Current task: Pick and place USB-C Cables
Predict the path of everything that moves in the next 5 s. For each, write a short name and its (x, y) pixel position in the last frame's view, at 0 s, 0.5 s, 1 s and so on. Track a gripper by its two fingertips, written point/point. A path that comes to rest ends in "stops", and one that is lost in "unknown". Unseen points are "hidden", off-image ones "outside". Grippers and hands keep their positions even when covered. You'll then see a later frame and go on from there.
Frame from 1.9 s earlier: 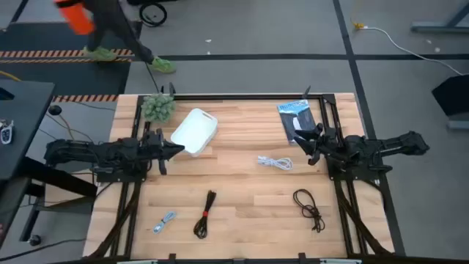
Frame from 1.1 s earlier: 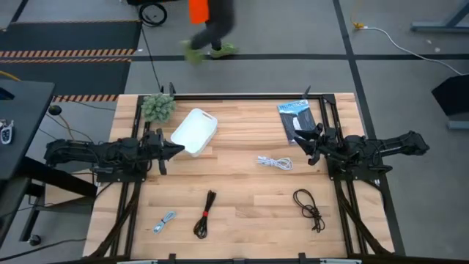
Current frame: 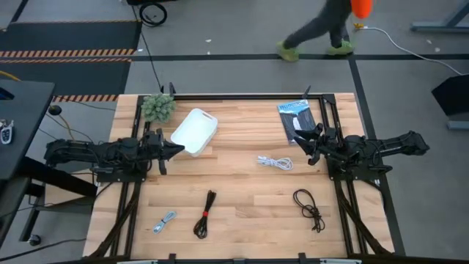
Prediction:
white coiled cable: (276, 162) (276, 162) (276, 162) (276, 162) (276, 162) (276, 162) (276, 162) (272, 161) (250, 154) (213, 147) (195, 140)
robot's right gripper: (293, 137)/(295, 131) (293, 137)/(295, 131) (300, 128)/(302, 121) (290, 128)/(293, 122) (274, 145)/(277, 138) (274, 161)/(276, 151) (274, 170)/(275, 159) (269, 164)/(269, 160) (249, 156)/(248, 153) (218, 143)/(218, 141) (199, 136)/(199, 134)

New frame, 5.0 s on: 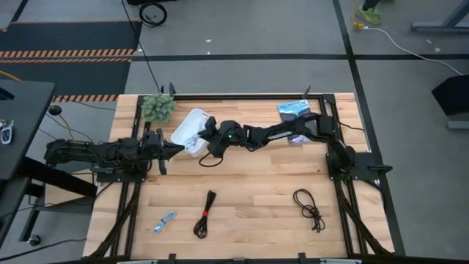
black looped cable: (309, 210) (309, 210) (309, 210) (309, 210) (309, 210) (309, 210) (309, 210) (309, 210) (310, 210) (294, 208) (269, 198)
robot's right gripper: (199, 136)/(199, 134) (201, 138)/(199, 132) (200, 135)/(198, 129) (216, 165)/(214, 157) (245, 185)/(247, 177) (291, 199)/(296, 191) (309, 208)/(316, 203) (309, 217)/(321, 209) (313, 217)/(322, 211) (308, 218)/(312, 215) (268, 203)/(271, 199)

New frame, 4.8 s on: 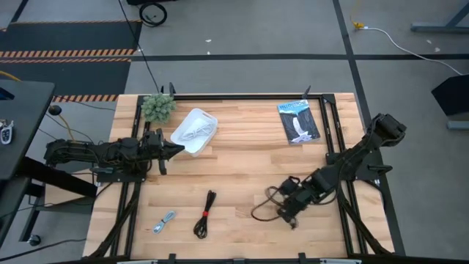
black looped cable: (282, 206) (249, 185) (217, 160) (199, 138) (186, 130) (185, 131) (185, 131) stops
robot's right gripper: (286, 212)/(290, 209) (247, 189)/(249, 186) (217, 166)/(219, 163) (193, 132)/(196, 130) (189, 133)/(194, 129) (190, 135)/(196, 129) (192, 128)/(197, 121) (190, 133)/(194, 125) (188, 136)/(191, 129) (191, 141)/(193, 133) (194, 137)/(194, 136)

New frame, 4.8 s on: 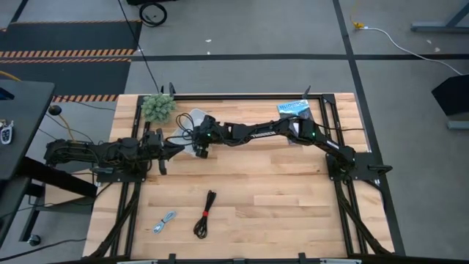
black looped cable: (188, 130) (189, 128) (190, 127) (190, 126) (196, 135) stops
robot's right gripper: (193, 138)/(194, 134) (194, 136)/(194, 135) (187, 129)/(187, 129) (188, 129)/(188, 129) (188, 141)/(190, 138) (203, 169)/(204, 164) (206, 204)/(205, 197) (194, 215)/(192, 205) (206, 209)/(203, 200) (208, 208)/(204, 199) (212, 206)/(208, 200)

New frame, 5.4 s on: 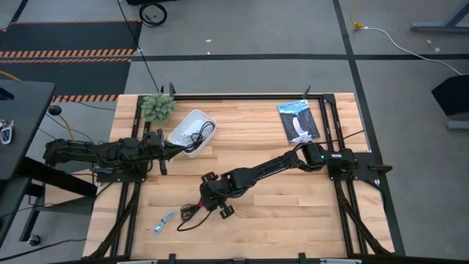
black cable with red tie: (199, 205) (202, 169) (200, 141) (195, 134) (190, 131) stops
robot's left gripper: (184, 148)/(184, 148) (184, 148)/(184, 148) (184, 148)/(184, 148) (184, 148)/(184, 148) (184, 148)/(184, 148) (184, 148)/(184, 148) (184, 148)/(184, 148) (184, 148)/(184, 148) (184, 148)/(184, 148) (185, 149)/(185, 149) (186, 167)/(186, 167)
robot's right gripper: (210, 201)/(209, 201) (213, 166)/(213, 165) (214, 136)/(213, 136) (202, 126)/(201, 125) (199, 129)/(195, 124) (198, 142)/(195, 135) (220, 167)/(219, 160) (226, 167)/(225, 159) (242, 157)/(242, 148) (269, 158)/(268, 148) (278, 151)/(278, 140)

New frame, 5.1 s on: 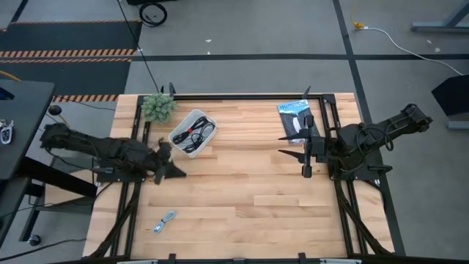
small light blue cable: (164, 221) (164, 221) (164, 221) (164, 221) (164, 221) (167, 219) (173, 212) (180, 193) (187, 155) hidden hidden
robot's left gripper: (185, 175)/(185, 175) (168, 206)/(168, 206) (159, 214)/(163, 220) (166, 210)/(170, 218) (165, 211)/(167, 219) (166, 214)/(168, 219) (171, 213)/(171, 214) (189, 182)/(189, 182) (195, 144)/(195, 144) (190, 127)/(190, 127) (190, 131)/(193, 135)

